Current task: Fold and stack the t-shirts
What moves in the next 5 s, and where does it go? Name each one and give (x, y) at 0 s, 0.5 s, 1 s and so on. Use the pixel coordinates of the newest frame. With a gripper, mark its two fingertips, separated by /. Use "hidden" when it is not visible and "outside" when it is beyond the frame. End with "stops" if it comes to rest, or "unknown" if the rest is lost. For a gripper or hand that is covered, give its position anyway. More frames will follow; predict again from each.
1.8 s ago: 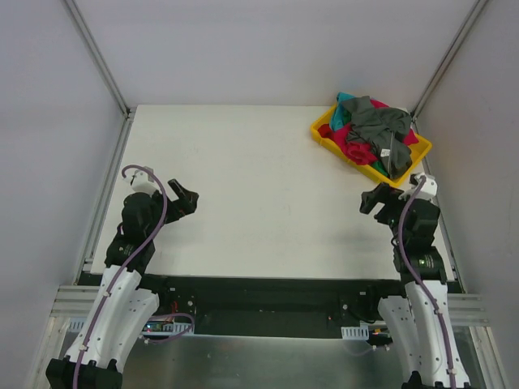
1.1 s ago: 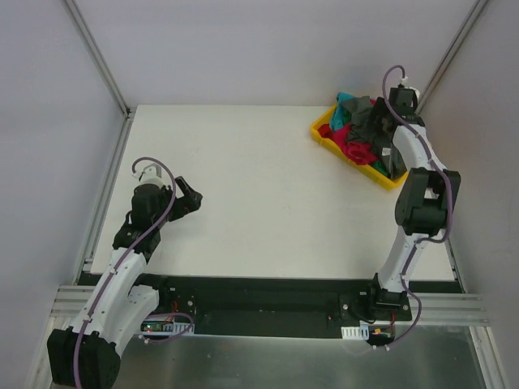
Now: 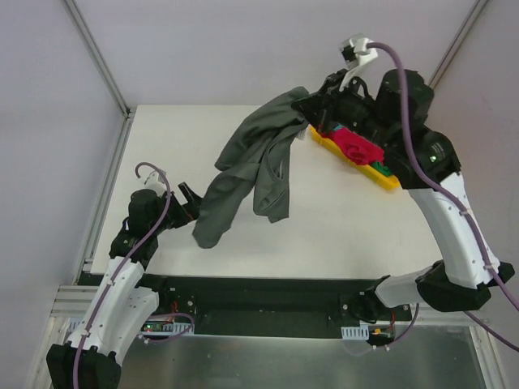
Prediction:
dark grey t-shirt: (254, 165) (249, 205) (247, 222) (247, 222) (247, 222) (247, 221) (250, 214) (259, 206) (245, 200) (265, 194) (274, 193)
robot's left gripper: (188, 210)/(209, 201) (174, 224)/(197, 209) (168, 236)/(190, 218) (176, 233)/(182, 229) (181, 224)/(182, 224) (179, 222)/(180, 222) (168, 174)/(169, 174) (109, 142)/(110, 142) (159, 102)/(160, 101) (166, 155)/(193, 146) (179, 228)/(203, 214)
robot's right gripper: (296, 102)/(296, 102) (326, 192)/(354, 195) (288, 201)/(312, 192) (286, 202)/(309, 190) (288, 204)/(301, 187) (302, 190)/(303, 190) (322, 156)/(322, 156) (367, 172)/(367, 172) (337, 165)/(338, 164) (326, 174)/(353, 171) (318, 228)/(340, 230)

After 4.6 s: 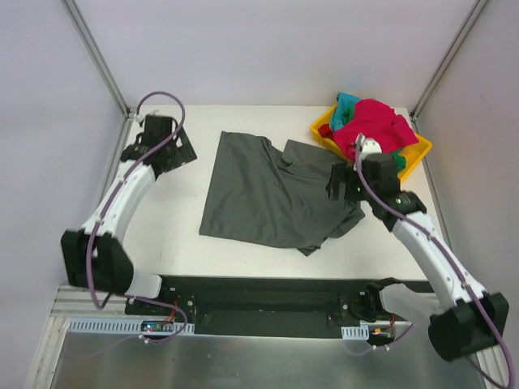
dark grey t-shirt: (274, 193) (274, 193) (274, 193) (278, 190) (283, 186) (286, 182) (285, 182) (285, 182) (285, 182) (283, 181) (280, 181)
robot's left gripper: (164, 169)/(191, 157) (181, 233)/(203, 219) (198, 232)/(209, 225) (208, 226)/(209, 226) (210, 197)/(211, 196) (213, 178)/(214, 178) (213, 179)/(214, 179) (213, 177)/(213, 177) (213, 177)/(213, 177) (209, 176)/(210, 176) (183, 174)/(184, 174)
robot's right gripper: (327, 187)/(354, 185) (317, 231)/(339, 233) (315, 244)/(337, 246) (312, 250)/(335, 249) (304, 253)/(325, 248) (296, 245)/(310, 244) (292, 248)/(305, 247) (284, 251)/(298, 249) (287, 246)/(298, 245) (297, 246)/(297, 246) (330, 252)/(330, 252)

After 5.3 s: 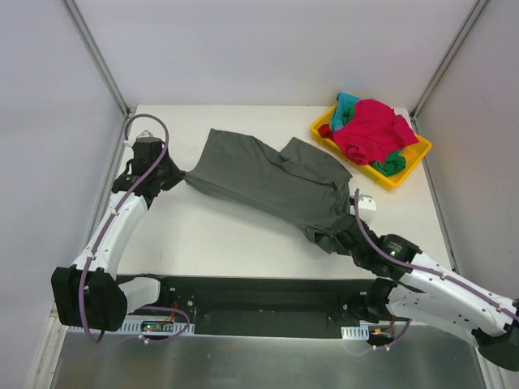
dark grey t-shirt: (277, 181) (267, 192) (254, 208) (242, 223) (242, 225) (242, 220) (242, 214) (241, 199) (241, 196) (243, 182) (244, 176)
robot's left gripper: (181, 174)/(182, 174) (151, 117)/(152, 117) (101, 89)/(102, 89) (154, 146)/(179, 133) (158, 167)/(182, 152) (206, 192)/(227, 180) (187, 186)/(205, 170) (177, 179)/(196, 162) (173, 209)/(192, 191) (175, 202)/(193, 184) (167, 199)/(187, 180)
robot's right gripper: (337, 237)/(337, 237) (381, 165)/(381, 165) (421, 125)/(421, 125) (313, 139)/(329, 133) (304, 185)/(330, 181) (303, 221)/(328, 223) (298, 193)/(321, 194) (288, 160)/(310, 155) (284, 220)/(307, 214) (290, 208)/(313, 208) (296, 194)/(319, 190)

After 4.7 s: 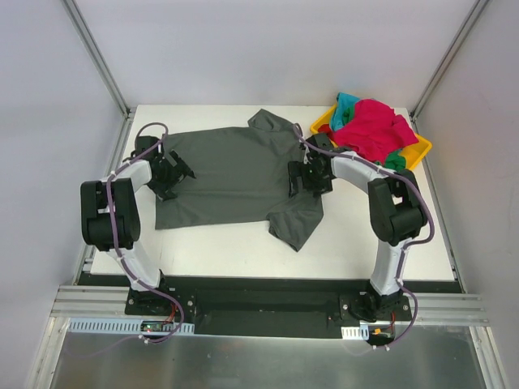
dark grey t-shirt: (244, 176) (244, 176) (244, 176) (244, 176) (244, 176) (249, 188) (251, 198) (251, 193) (251, 187) stops
robot's left gripper: (176, 194)/(194, 176) (151, 214)/(169, 192) (155, 236)/(163, 225) (160, 224)/(161, 223) (159, 224)/(160, 223) (156, 223)/(156, 222) (154, 226)/(155, 225) (156, 210)/(157, 209) (159, 196)/(159, 195) (152, 195)/(166, 171) (175, 193)/(194, 174)
robot's right gripper: (291, 196)/(313, 195) (309, 192)/(333, 188) (309, 213)/(333, 210) (298, 233)/(320, 222) (288, 247)/(298, 238) (303, 261)/(303, 261) (308, 275)/(308, 275) (306, 226)/(306, 226) (311, 201)/(311, 201) (303, 178)/(315, 166) (308, 220)/(335, 214)

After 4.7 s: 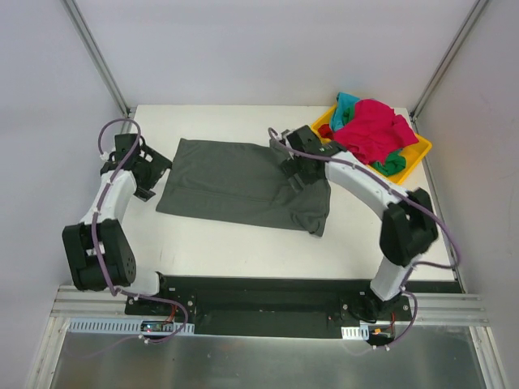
dark grey t-shirt: (251, 183) (251, 183) (249, 183) (249, 184) (246, 185) (246, 185) (256, 201) (265, 220) stops
robot's left gripper: (154, 192)/(170, 168) (177, 206)/(197, 188) (171, 208)/(191, 190) (170, 208)/(189, 190) (168, 204)/(187, 185) (177, 199)/(195, 180) (189, 225)/(210, 209) (189, 235)/(212, 219) (173, 176)/(196, 159) (176, 170)/(192, 161) (184, 175)/(186, 174)
robot's right gripper: (301, 186)/(323, 170) (310, 237)/(334, 237) (318, 237)/(319, 237) (332, 233)/(340, 232) (314, 218)/(341, 217) (286, 219)/(310, 220) (312, 241)/(338, 243) (328, 238)/(355, 240) (292, 156)/(317, 152) (289, 153)/(310, 148) (300, 155)/(315, 153)

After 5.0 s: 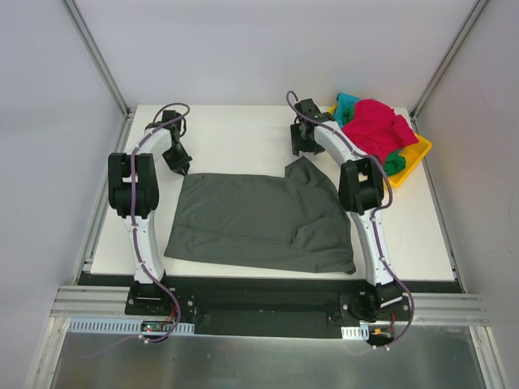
dark grey t-shirt: (266, 222) (266, 222) (266, 222) (266, 223) (265, 229) (264, 235) (263, 236) (263, 237) (263, 237) (262, 236) (256, 235)
robot's left gripper: (185, 174)/(186, 174) (186, 177)/(187, 177) (186, 177)/(187, 176) (186, 178)/(187, 178) (181, 192)/(181, 192) (172, 195)/(172, 195) (171, 209)/(172, 208) (158, 216)/(180, 196) (196, 209)/(220, 195) (193, 214)/(215, 200) (188, 214)/(210, 199)
robot's right gripper: (300, 155)/(315, 154) (300, 160)/(310, 159) (305, 160)/(305, 160) (314, 161)/(314, 161) (318, 185)/(318, 185) (325, 206)/(325, 206) (320, 241)/(321, 241) (308, 241)/(337, 243) (306, 219)/(333, 223) (311, 220)/(336, 227) (330, 212)/(356, 220)

